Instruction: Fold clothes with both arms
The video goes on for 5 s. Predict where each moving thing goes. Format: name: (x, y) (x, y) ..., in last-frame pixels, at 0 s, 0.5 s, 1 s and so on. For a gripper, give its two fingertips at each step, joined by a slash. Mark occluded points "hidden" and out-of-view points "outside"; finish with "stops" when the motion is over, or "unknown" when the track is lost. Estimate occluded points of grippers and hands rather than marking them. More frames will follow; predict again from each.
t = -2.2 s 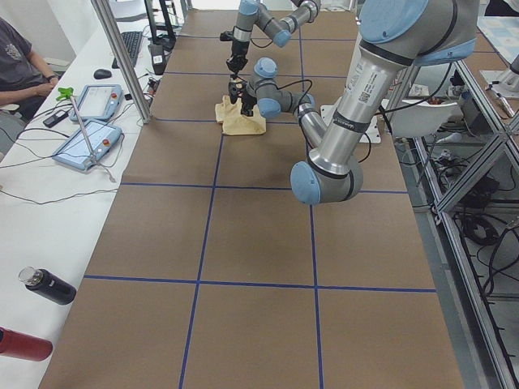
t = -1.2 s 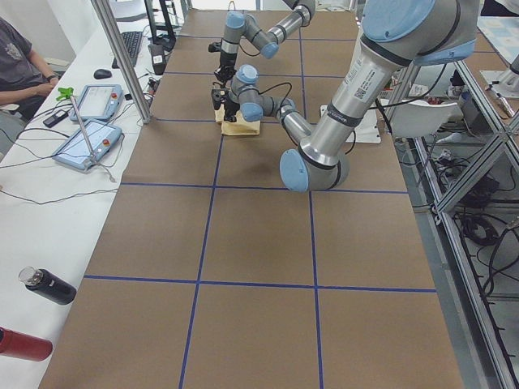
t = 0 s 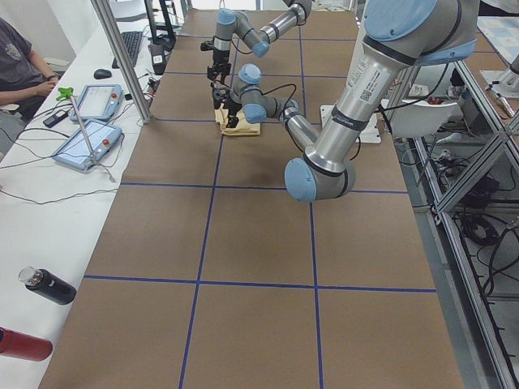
robot's left gripper: (227, 126)/(225, 109) (224, 130)/(223, 112) (222, 137)/(221, 119) (220, 141)/(220, 122) (220, 144)/(219, 126) (220, 145)/(219, 127) (216, 146)/(216, 126) (209, 154)/(212, 134) (198, 161)/(202, 141) (206, 183)/(208, 163) (203, 214)/(211, 194)
robot's right gripper: (214, 87)/(223, 84) (230, 100)/(237, 94) (240, 109)/(244, 99) (235, 116)/(238, 105) (219, 118)/(223, 107) (206, 116)/(210, 106) (204, 99)/(208, 90) (211, 64)/(213, 55) (227, 41)/(229, 33) (235, 39)/(238, 31) (238, 22)/(240, 14)

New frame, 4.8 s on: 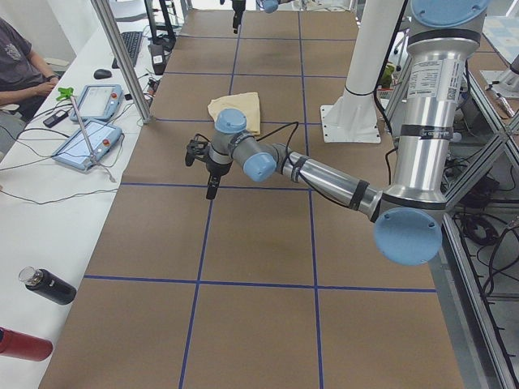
robot's left gripper: (208, 201)/(213, 181) (196, 238)/(209, 216) (213, 275)/(227, 249) (226, 287)/(237, 259) (227, 285)/(234, 257) (229, 283)/(234, 255) (230, 290)/(235, 262) stops
robot's right gripper: (236, 31)/(239, 22) (243, 10)/(245, 3) (260, 5)/outside (264, 3)/outside stops

